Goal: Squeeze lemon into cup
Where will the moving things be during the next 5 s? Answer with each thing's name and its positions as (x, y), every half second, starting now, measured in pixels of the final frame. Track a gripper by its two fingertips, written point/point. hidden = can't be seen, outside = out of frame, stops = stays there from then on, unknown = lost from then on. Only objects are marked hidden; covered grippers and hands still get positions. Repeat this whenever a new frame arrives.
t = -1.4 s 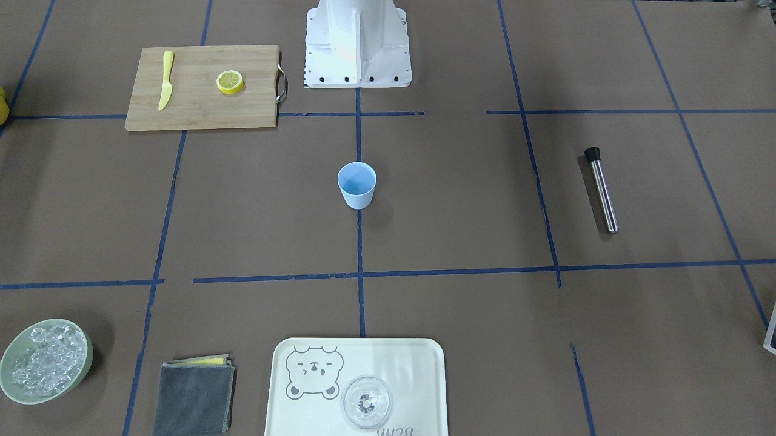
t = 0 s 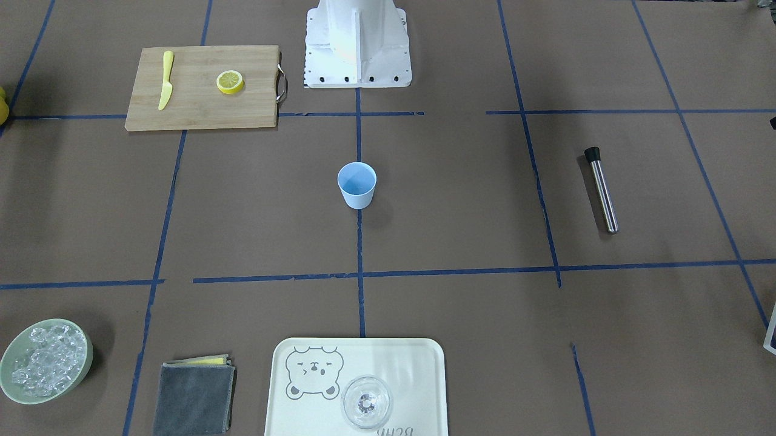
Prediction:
robot's right gripper: outside (38, 125)/outside (165, 104)/(122, 116) (229, 86)/(189, 93) (243, 80)/(205, 86) (245, 80)/(208, 85) (245, 83)/(208, 88) (242, 85)/(212, 89) (242, 85)/(215, 89) (241, 82)/(221, 85) (239, 82)/(221, 85)

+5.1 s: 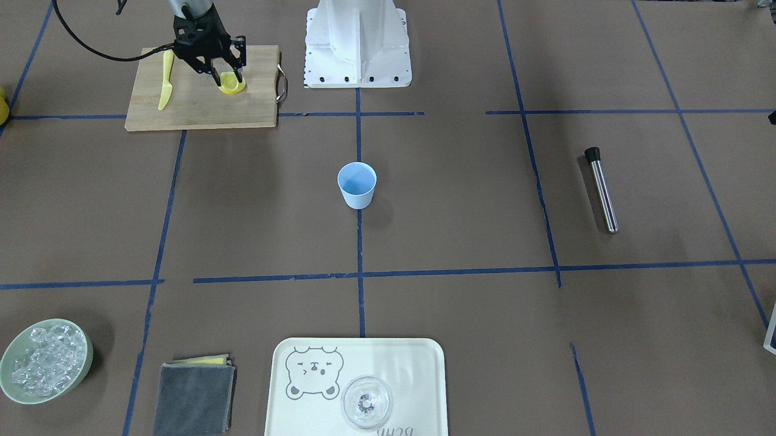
lemon slice: (229, 82) (226, 81) (223, 79) (231, 81) (243, 83) (279, 108) (317, 138) (350, 166) (354, 176) (355, 183) (356, 191)
lemon slice: (228, 80) (220, 88) (212, 97) (212, 105) (214, 113) stops
robot's right gripper: (239, 82)/(220, 85) (237, 76)/(218, 80) (235, 77)/(215, 80) (232, 79)/(212, 83) (252, 81)/(231, 85) (295, 106)/(271, 109) (344, 152)/(319, 153) (367, 172)/(341, 172) (370, 172)/(341, 172) (374, 171)/(337, 171) (331, 169)/(286, 171)

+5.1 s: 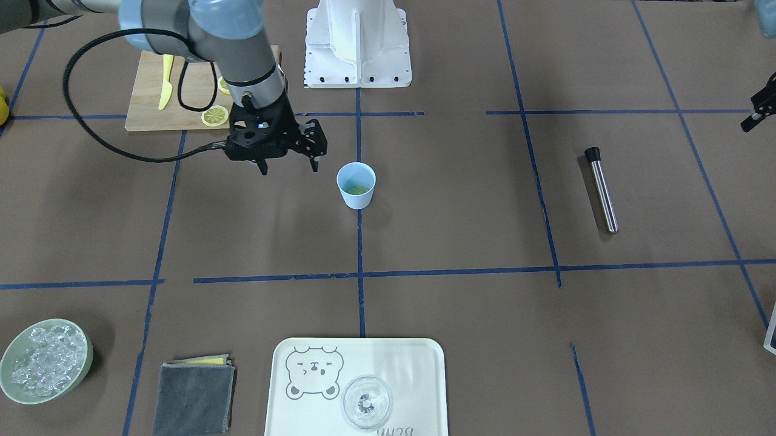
steel muddler with black tip: (601, 189) (601, 189) (601, 189) (601, 189) (599, 188) (545, 178) (491, 167) (437, 156) (387, 153) (364, 159) (363, 170)
robot's left gripper: outside/(745, 130) (695, 178)/(655, 165) (640, 200)/(602, 192) (625, 204)/(591, 200) (611, 206)/(592, 204) (610, 208)/(598, 207) (570, 189)/(556, 186) (446, 169)/(431, 164) (379, 163)/(363, 155) (369, 165)/(353, 158) (368, 180)/(353, 173)
robot's right gripper: (313, 170)/(268, 173) (190, 185)/(140, 192) (114, 186)/(60, 195) (107, 182)/(54, 191) (106, 180)/(53, 190) (105, 179)/(52, 189) (93, 177)/(40, 187) (69, 172)/(16, 182) (46, 175)/outside stops

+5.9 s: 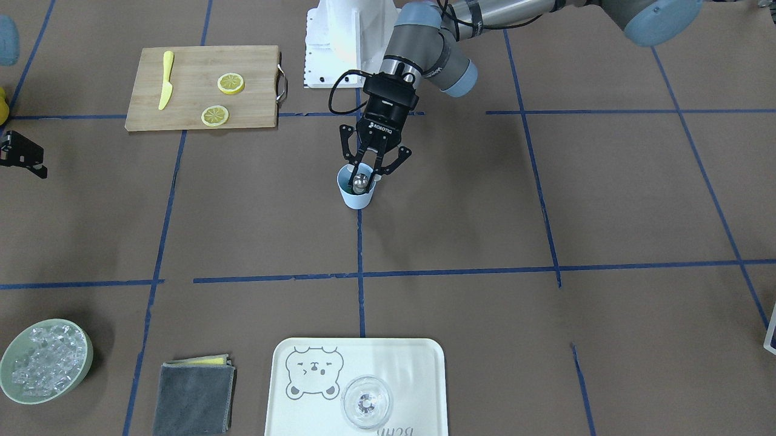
steel muddler with black tip: (360, 184) (356, 167) (354, 151) (449, 182) (518, 192) (571, 189) (606, 187) (604, 187) stops
robot's left gripper: (363, 192)/(349, 187) (351, 161)/(336, 154) (356, 158)/(340, 150) (437, 200)/(424, 192) (539, 208)/(526, 204) (606, 211)/(593, 210) (612, 202)/(599, 202) stops

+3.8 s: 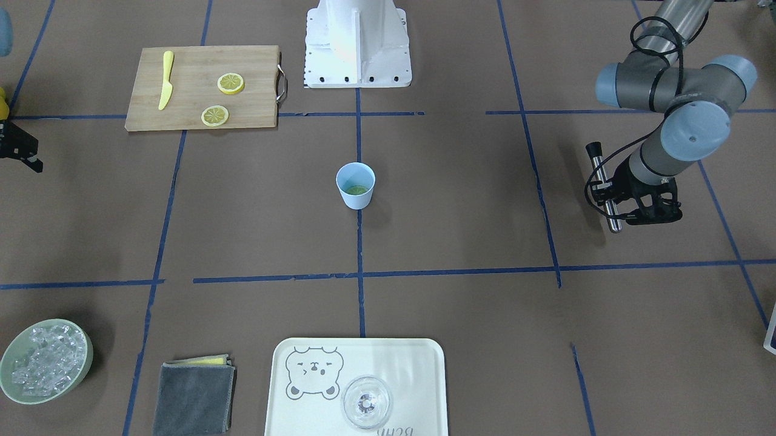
robot's left gripper: (610, 202)/(598, 203) (609, 203)/(597, 204) (608, 204)/(596, 204) (605, 205)/(592, 205) (603, 204)/(591, 205) (608, 203)/(585, 204) (611, 199)/(584, 198) (716, 194)/(678, 188) outside outside outside
robot's right gripper: (38, 168)/outside (38, 168)/outside (38, 168)/outside (38, 167)/outside (37, 163)/outside (36, 160)/outside (31, 161)/outside outside outside outside outside

